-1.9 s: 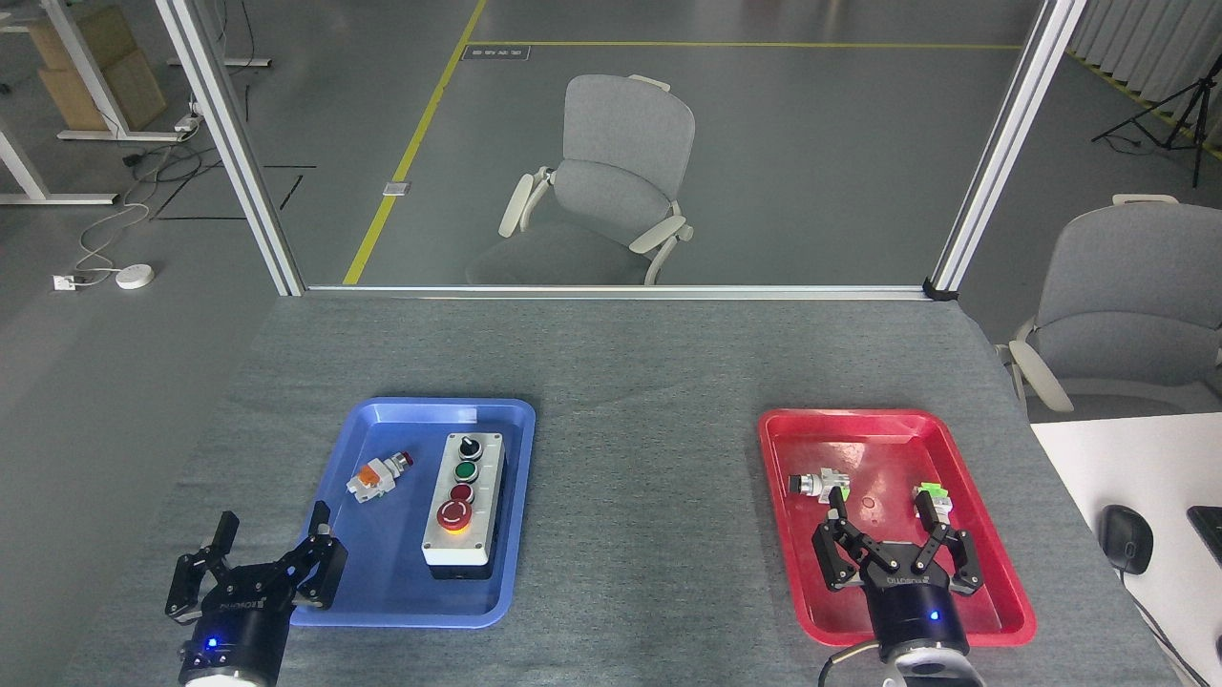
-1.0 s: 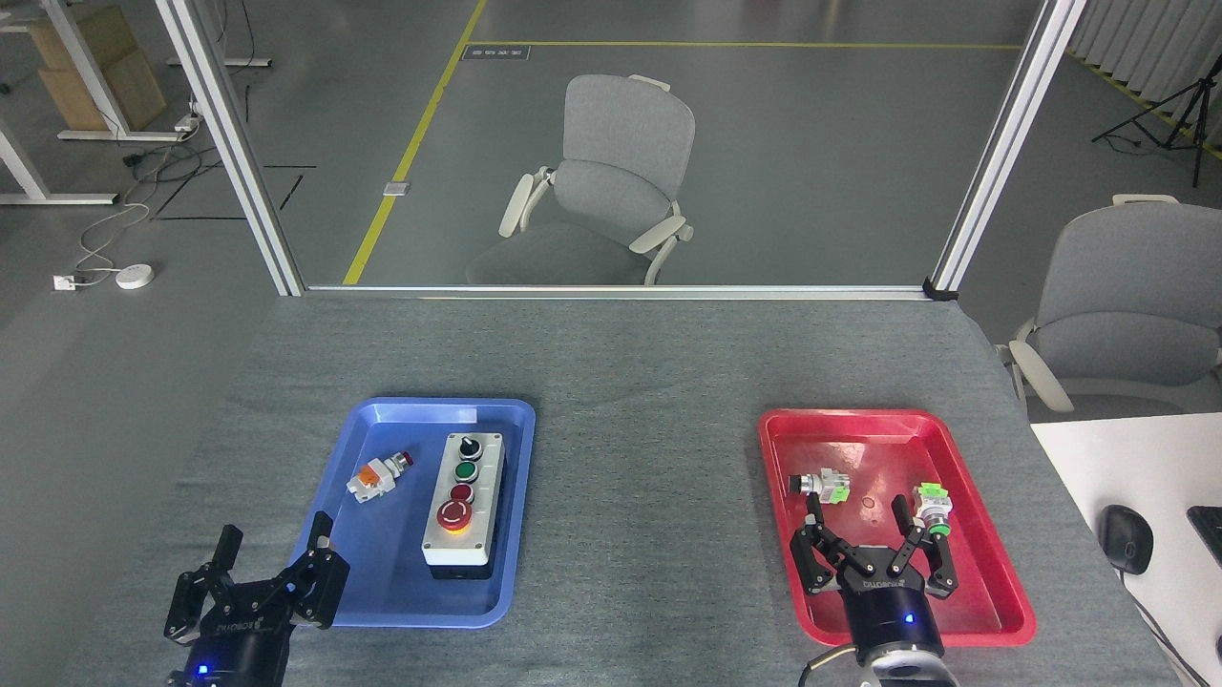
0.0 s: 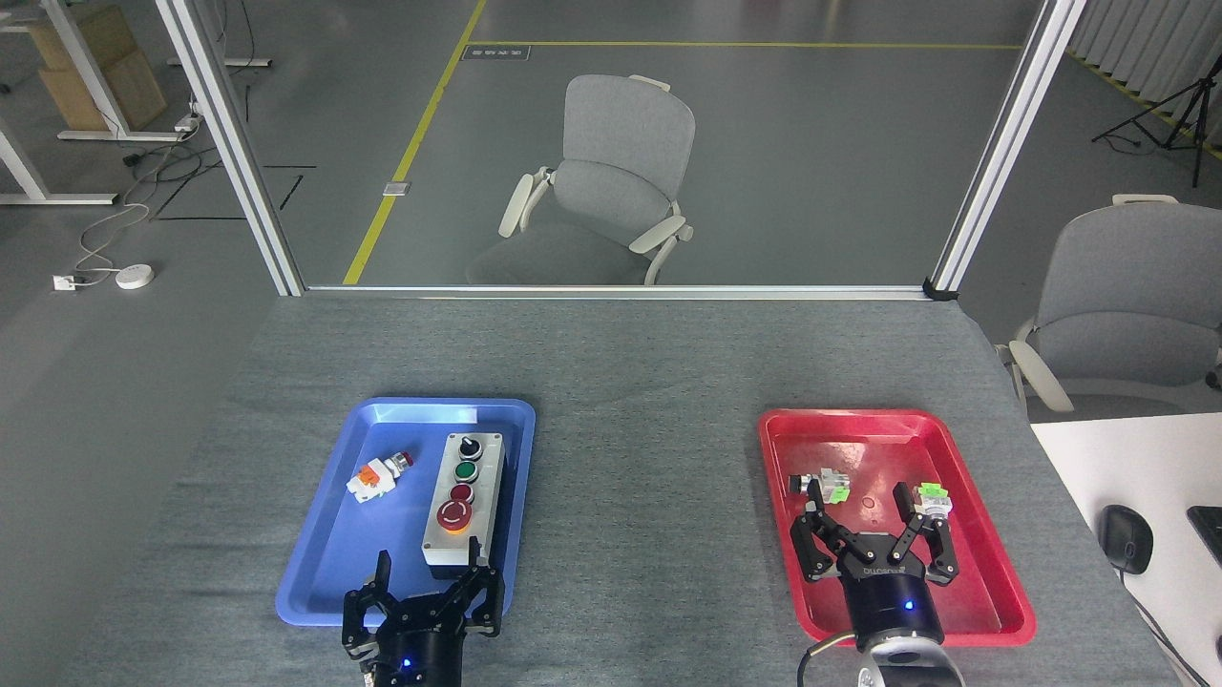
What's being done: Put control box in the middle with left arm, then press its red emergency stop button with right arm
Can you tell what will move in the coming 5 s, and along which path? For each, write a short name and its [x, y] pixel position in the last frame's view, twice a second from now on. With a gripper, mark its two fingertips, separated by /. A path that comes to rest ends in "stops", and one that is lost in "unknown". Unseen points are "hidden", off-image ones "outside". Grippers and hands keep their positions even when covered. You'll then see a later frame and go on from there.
grey control box with buttons: [464, 502] [464, 502] [464, 502] [467, 499] [474, 487] [474, 470] [459, 440] [559, 452] [612, 474] [654, 495] [655, 509]
robot's left gripper: [381, 554]/[462, 538] [407, 542]/[484, 530] [407, 534]/[482, 523] [417, 523]/[491, 514] [436, 507]/[503, 502] [467, 482]/[467, 482] [413, 449]/[413, 449] [563, 458]/[563, 458] [611, 488]/[611, 488] [644, 500]/[652, 502] [620, 497]/[690, 514]
robot's right gripper: [891, 482]/[814, 481] [890, 480]/[814, 480] [893, 480]/[816, 480] [904, 483]/[827, 483] [909, 490]/[834, 488] [896, 476]/[819, 477] [879, 481]/[803, 481] [875, 493]/[800, 493] [876, 488]/[799, 488] [881, 491]/[805, 492] [873, 499]/[797, 500]

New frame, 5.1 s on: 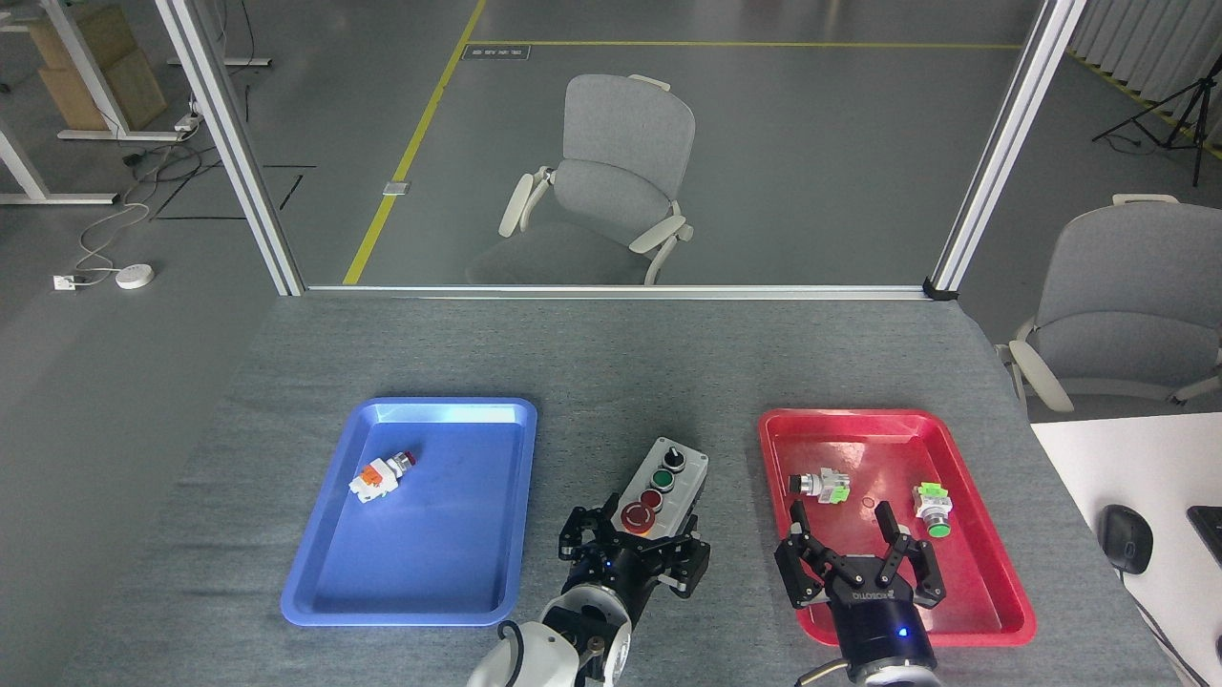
robot's left gripper: [615, 499]/[686, 515] [441, 542]/[514, 553] [306, 481]/[384, 478] [218, 439]/[300, 423] [199, 431]/[283, 409] [191, 423]/[276, 399] [191, 412]/[276, 388] [216, 443]/[298, 418] [283, 516]/[357, 488] [305, 514]/[378, 492] [302, 515]/[375, 492]
robot's right gripper: [874, 499]/[797, 500] [874, 491]/[798, 492] [876, 498]/[799, 500] [883, 503]/[806, 503] [777, 471]/[756, 473] [658, 487]/[658, 487] [642, 505]/[642, 505] [644, 512]/[644, 512] [665, 478]/[665, 478] [832, 468]/[769, 471] [921, 498]/[842, 494]

